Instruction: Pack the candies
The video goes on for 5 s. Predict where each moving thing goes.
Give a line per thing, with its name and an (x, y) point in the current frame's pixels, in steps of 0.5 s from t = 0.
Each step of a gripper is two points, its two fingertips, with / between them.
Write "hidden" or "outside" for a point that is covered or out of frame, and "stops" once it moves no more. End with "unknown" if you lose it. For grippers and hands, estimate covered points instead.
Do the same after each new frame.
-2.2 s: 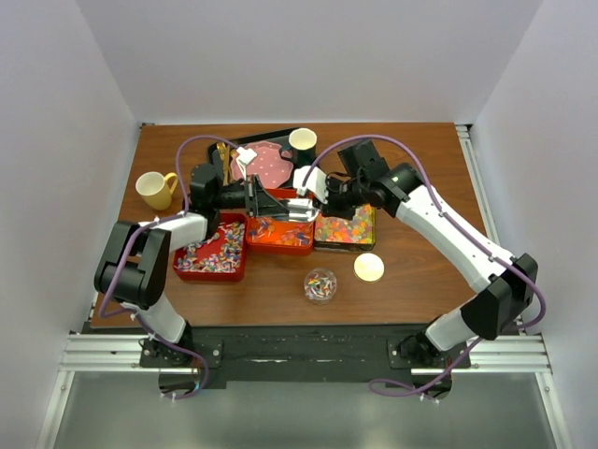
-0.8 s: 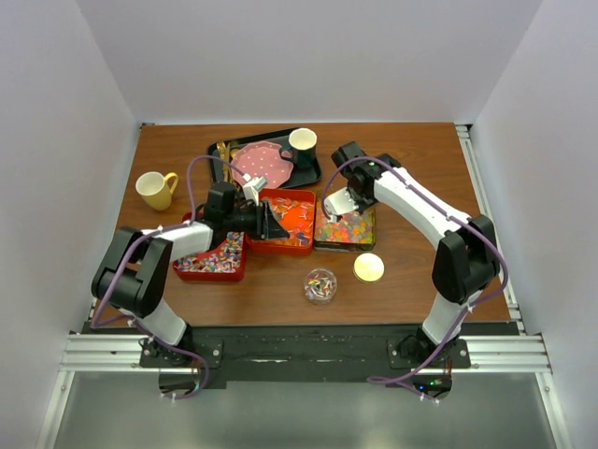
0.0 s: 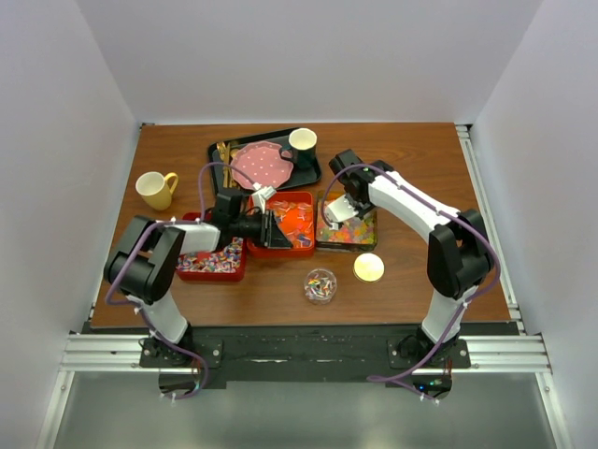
metal scoop: (354, 213) (355, 214) (355, 215) (358, 216) (355, 220) (348, 223) (342, 229) (335, 234) (336, 231) (339, 223) (335, 242)
orange candy tray: (281, 224) (283, 221) (281, 221) (280, 223) (280, 223) (280, 223) (280, 224) (272, 224) stops
gold tin of colourful candies: (347, 223) (348, 224) (348, 224) (348, 224) (348, 224) (348, 224) (345, 225) (337, 228) stops
robot's left gripper: (290, 245)/(292, 245) (298, 240)/(298, 240) (296, 241)/(296, 241) (295, 244)/(295, 244) (295, 244)/(295, 244) (295, 244)/(295, 244) (295, 245)/(295, 245) (289, 236)/(289, 236) (289, 225)/(290, 226) (286, 218)/(286, 218) (275, 210)/(277, 211)
robot's right gripper: (383, 192)/(382, 191) (381, 192)/(379, 191) (379, 194)/(378, 192) (373, 202)/(372, 200) (373, 199)/(372, 198) (369, 204)/(367, 203) (356, 219)/(356, 218) (351, 230)/(351, 229) (353, 228)/(352, 227) (360, 226)/(359, 224) (366, 229)/(366, 227)

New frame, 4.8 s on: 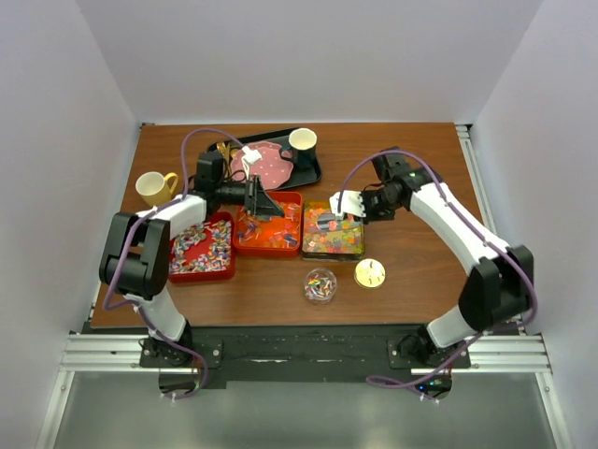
metal scoop: (338, 221) (335, 253) (334, 263) (334, 258) (337, 236) (330, 224) (327, 223) (323, 229) (318, 241) (315, 246) (321, 235)
red candy tray: (200, 247) (200, 247) (200, 247) (200, 247) (200, 247) (200, 247) (200, 247) (196, 248) (187, 249) stops
orange candy tray: (268, 224) (268, 224) (268, 224) (268, 224) (268, 224) (268, 224) (268, 224) (265, 225) (256, 226) stops
gold tin of colourful candies: (333, 230) (333, 230) (333, 230) (333, 230) (333, 230) (333, 230) (332, 230) (329, 232) (321, 236) stops
robot's left gripper: (284, 213)/(284, 213) (264, 206)/(267, 208) (255, 204)/(258, 205) (253, 201)/(258, 203) (260, 219)/(260, 219) (265, 227)/(265, 227) (267, 225)/(267, 225) (265, 239)/(265, 239) (263, 237)/(263, 237) stops
robot's right gripper: (368, 217)/(368, 215) (369, 237)/(368, 235) (367, 240)/(366, 238) (369, 240)/(368, 238) (381, 215)/(380, 214) (367, 207)/(366, 205) (367, 203)/(366, 202) (361, 211)/(361, 209) (351, 229)/(350, 228) (343, 242)/(342, 241) (351, 235)/(350, 233)

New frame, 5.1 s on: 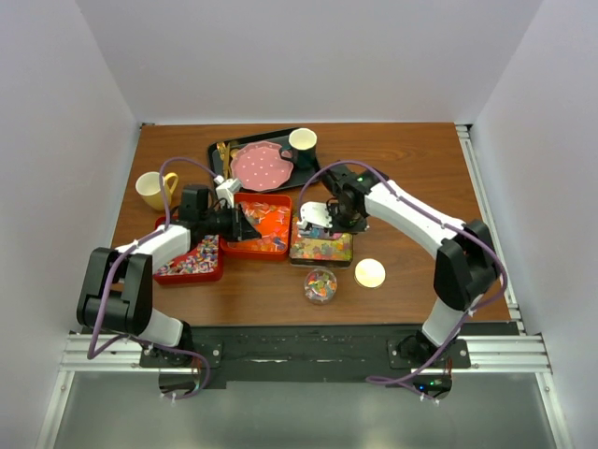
metal scoop: (323, 232) (330, 256) (325, 267) (322, 271) (347, 254) (385, 218) (389, 219) stops
robot's left gripper: (259, 235)/(260, 235) (257, 229)/(260, 229) (251, 225)/(257, 227) (250, 221)/(257, 223) (250, 219)/(257, 220) (249, 216)/(262, 219) (260, 223)/(279, 241) (242, 199)/(268, 215) (257, 228)/(277, 248) (260, 231)/(279, 251) (263, 232)/(281, 252)
robot's right gripper: (353, 231)/(353, 230) (370, 245)/(370, 243) (374, 250)/(373, 248) (365, 238)/(364, 237) (380, 248)/(379, 246) (406, 234)/(407, 232) (397, 236)/(402, 233) (380, 233)/(397, 210) (381, 281)/(370, 251) (380, 285)/(362, 259) (378, 283)/(363, 261)

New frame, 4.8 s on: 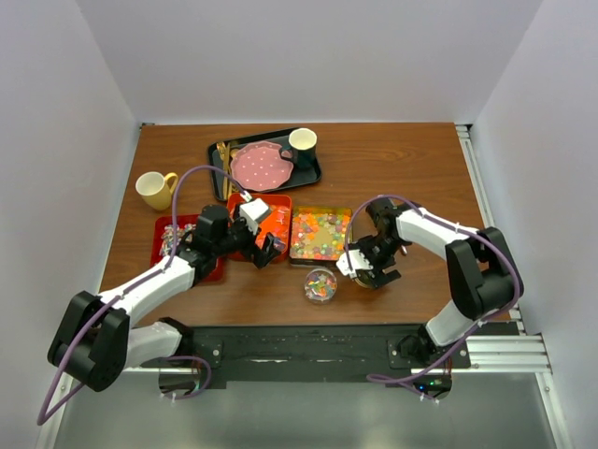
clear glass jar: (320, 285) (320, 285) (321, 285) (327, 282) (331, 284) stops
gold jar lid: (368, 273) (371, 254) (369, 244) (356, 256) (337, 278) stops
robot's left gripper: (260, 230)/(279, 250) (287, 257)/(298, 285) (293, 274)/(303, 303) (316, 274)/(322, 302) (323, 278)/(328, 303) stops
robot's right gripper: (378, 284)/(361, 261) (381, 270)/(369, 244) (375, 255)/(371, 226) (362, 271)/(356, 242) (345, 292)/(335, 265) (340, 293)/(331, 267) (340, 294)/(333, 267) (341, 293)/(335, 266) (340, 295)/(334, 265) (339, 294)/(337, 262) (334, 276)/(334, 275)

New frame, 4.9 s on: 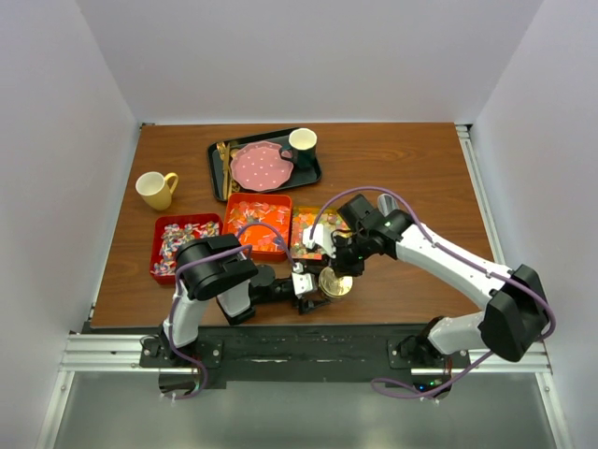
gold jar lid: (335, 283) (335, 283) (335, 283) (335, 283) (335, 283) (335, 283) (337, 285) (338, 284) (338, 284) (339, 285) (345, 291)
robot's right gripper: (335, 276)/(335, 274) (325, 280)/(325, 280) (333, 275)/(333, 275) (344, 285)/(344, 279) (352, 289)/(343, 259) (348, 296)/(333, 267) (356, 301)/(342, 271) (360, 296)/(353, 264) (346, 293)/(335, 264) (352, 298)/(339, 270) (368, 311)/(356, 280)

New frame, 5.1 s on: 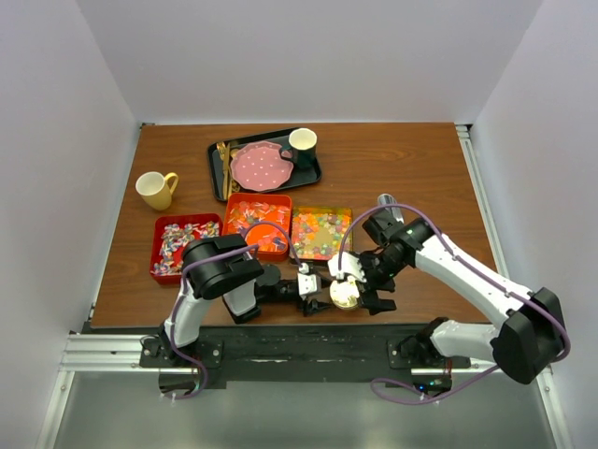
robot's left gripper: (331, 283)/(333, 304) (332, 283)/(334, 308) (337, 278)/(341, 309) (351, 281)/(354, 309) (350, 282)/(353, 308) (350, 282)/(353, 308) (347, 281)/(352, 307) stops
robot's right gripper: (369, 314)/(360, 282) (366, 304)/(361, 271) (365, 304)/(355, 272) (364, 302)/(353, 271) (364, 303)/(350, 275) (359, 305)/(355, 276) (360, 306)/(361, 275) (367, 292)/(363, 259) (368, 297)/(347, 272) (364, 297)/(345, 275) (361, 302)/(353, 276)

